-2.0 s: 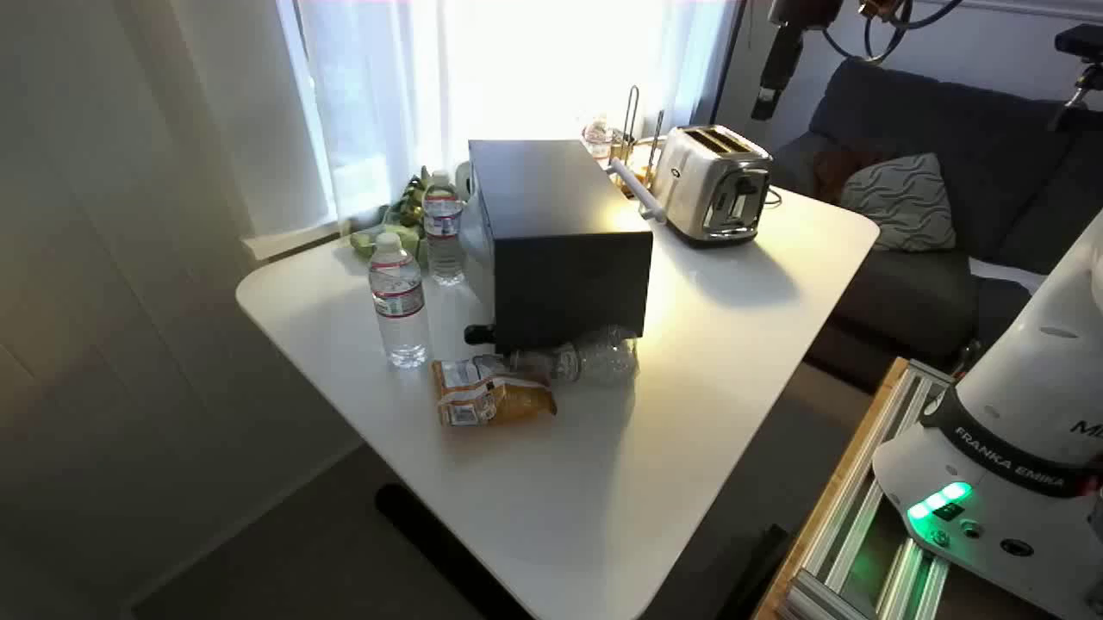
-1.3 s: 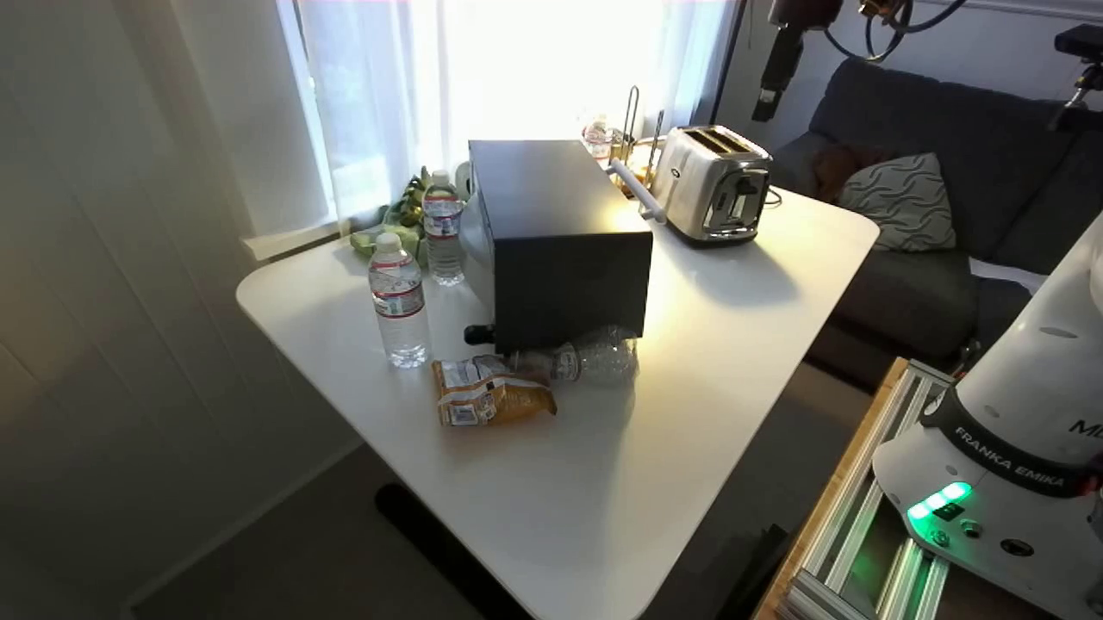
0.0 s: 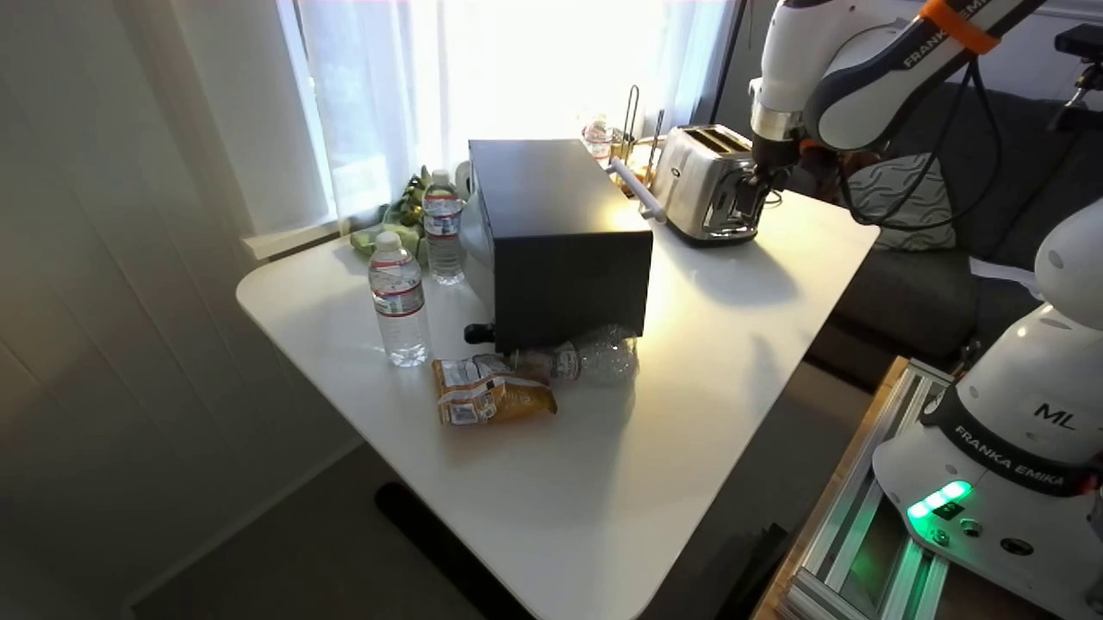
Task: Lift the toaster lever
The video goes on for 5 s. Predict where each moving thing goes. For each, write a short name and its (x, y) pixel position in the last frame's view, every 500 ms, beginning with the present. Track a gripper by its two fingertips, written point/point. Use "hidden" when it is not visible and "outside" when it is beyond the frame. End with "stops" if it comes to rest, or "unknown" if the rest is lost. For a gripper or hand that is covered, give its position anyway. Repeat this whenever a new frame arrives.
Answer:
gripper: (775, 191)/(748, 221) (774, 189)/(747, 219) (775, 180)/(749, 213) (758, 193)/(749, 207) (741, 197)/(741, 197) (734, 192)/(734, 192) stops

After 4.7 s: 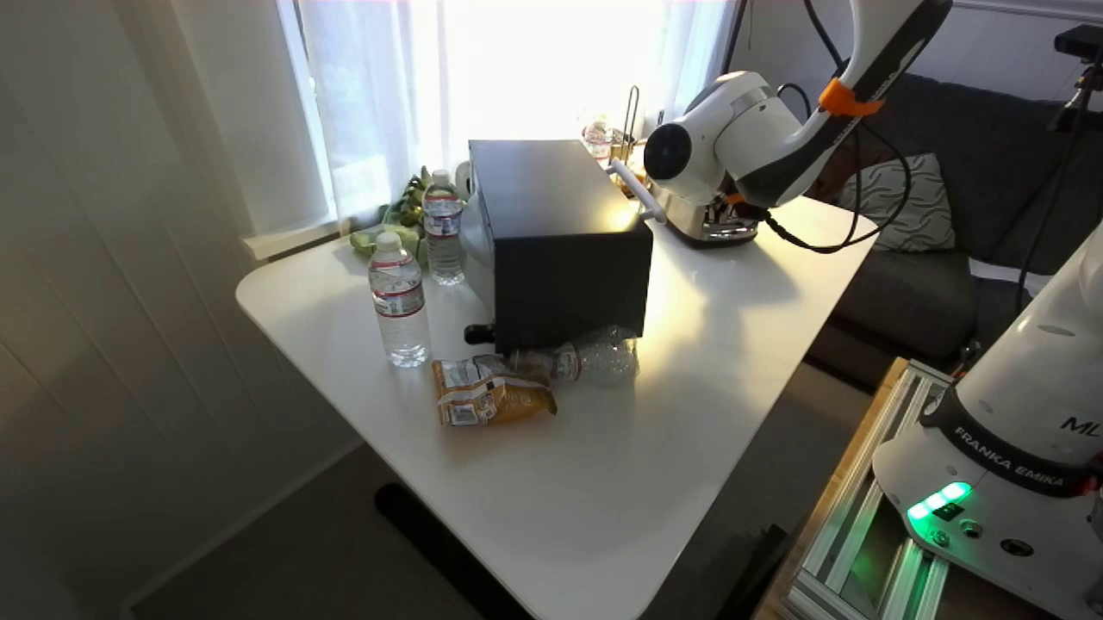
gripper: (728, 196)/(728, 196) (728, 199)/(728, 199) (727, 198)/(727, 198) (727, 197)/(727, 198) (726, 196)/(726, 197) (715, 186)/(715, 187) (712, 185)/(712, 185) (713, 191)/(713, 192) (716, 198)/(716, 198) (712, 217)/(712, 217) (698, 241)/(698, 241)

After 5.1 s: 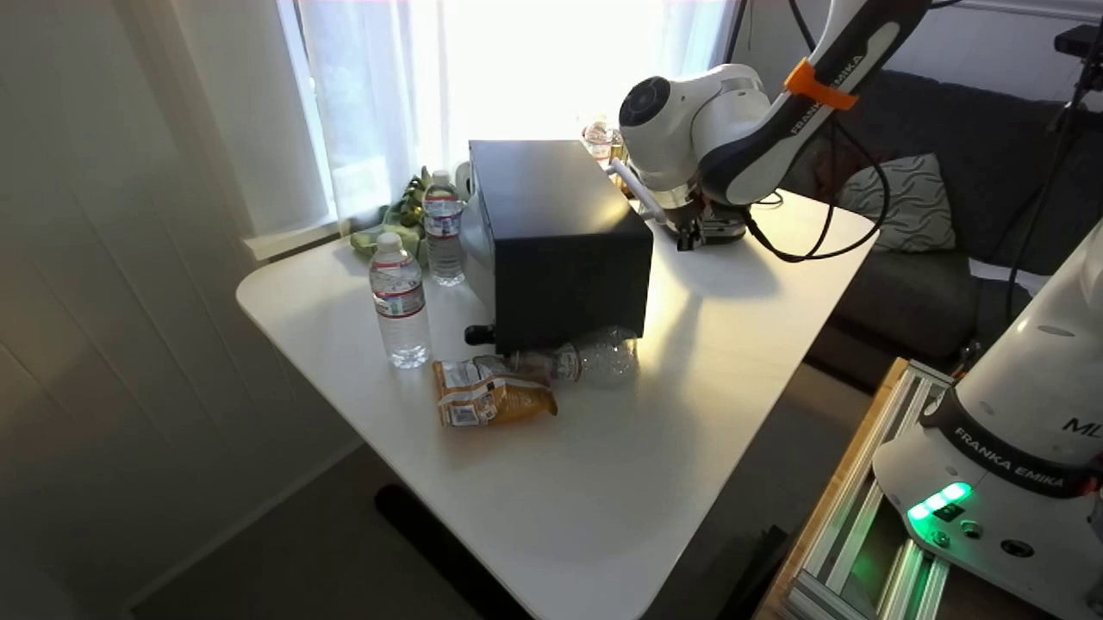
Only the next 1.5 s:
gripper: (698, 240)/(697, 241) (712, 201)/(712, 201) (760, 122)/(760, 122) (808, 43)/(796, 52)

